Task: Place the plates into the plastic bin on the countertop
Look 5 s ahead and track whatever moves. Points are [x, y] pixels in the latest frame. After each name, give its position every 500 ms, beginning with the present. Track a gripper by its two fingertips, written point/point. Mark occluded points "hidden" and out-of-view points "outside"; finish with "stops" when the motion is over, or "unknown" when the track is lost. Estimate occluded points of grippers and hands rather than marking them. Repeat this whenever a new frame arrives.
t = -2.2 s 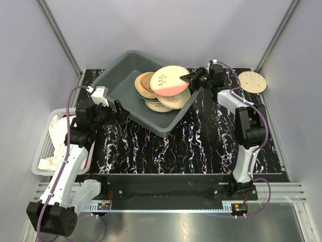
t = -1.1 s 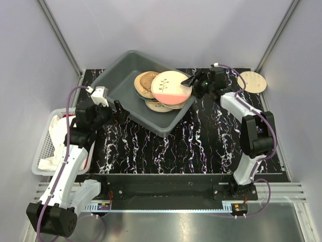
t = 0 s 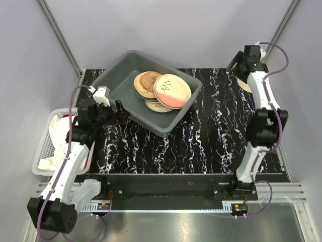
yellow woven-pattern plate with cream underside: [252, 82] [252, 82] [252, 82] [252, 83] [251, 83] [251, 84] [253, 87] [254, 88] [254, 89] [252, 89] [244, 94]
right gripper: [226, 70]/[234, 76] [241, 76]/[248, 82] [241, 71]/[247, 77] [240, 69]/[246, 77] [240, 67]/[245, 76] [239, 66]/[243, 76] [233, 69]/[240, 79] [236, 66]/[241, 78] [240, 64]/[242, 77] [236, 67]/[240, 79] [229, 72]/[237, 86]

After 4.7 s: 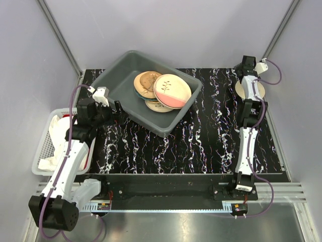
yellow woven-pattern plate with cream underside: [250, 90] [235, 101] [222, 113] [219, 119] [218, 120] [215, 124] [200, 139] [184, 155] [180, 159] [179, 159] [178, 156]
left gripper: [128, 115]/[117, 101] [128, 115]/[116, 101] [132, 117]/[121, 104] [142, 122]/[131, 110] [143, 131]/[135, 118] [138, 141]/[132, 128] [144, 146]/[134, 132] [150, 151]/[136, 137] [157, 154]/[143, 141] [163, 156]/[152, 145] [163, 149]/[157, 147]
right gripper: [234, 68]/[239, 79] [220, 79]/[229, 94] [214, 90]/[225, 103] [217, 95]/[229, 103] [219, 99]/[230, 106] [216, 105]/[227, 112] [199, 119]/[212, 126] [182, 132]/[197, 140] [181, 144]/[195, 154] [185, 155]/[197, 167] [180, 156]/[191, 169]

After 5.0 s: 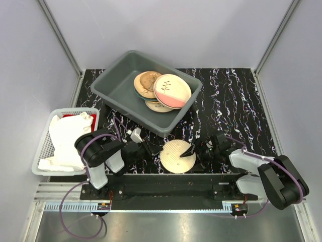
yellow woven-pattern plate with cream underside: [178, 156] [180, 155] [184, 149] [186, 146] [189, 142] [199, 128] [187, 93] [179, 91] stops
left gripper: [163, 149]/[157, 147] [164, 149]/[158, 146] [174, 164]/[162, 151] [175, 164]/[163, 149] [173, 161]/[160, 144] [160, 141]/[148, 126] [143, 120]/[133, 104] [141, 121]/[131, 106] [141, 122]/[132, 107] [136, 119]/[126, 104] [130, 114]/[118, 100]
right gripper: [180, 156]/[191, 169] [184, 155]/[194, 168] [186, 143]/[194, 151] [190, 142]/[195, 147] [195, 140]/[197, 143] [202, 126]/[202, 129] [186, 90]/[187, 94] [172, 88]/[176, 91] [163, 91]/[169, 93] [172, 93]/[179, 94] [188, 96]/[196, 95]

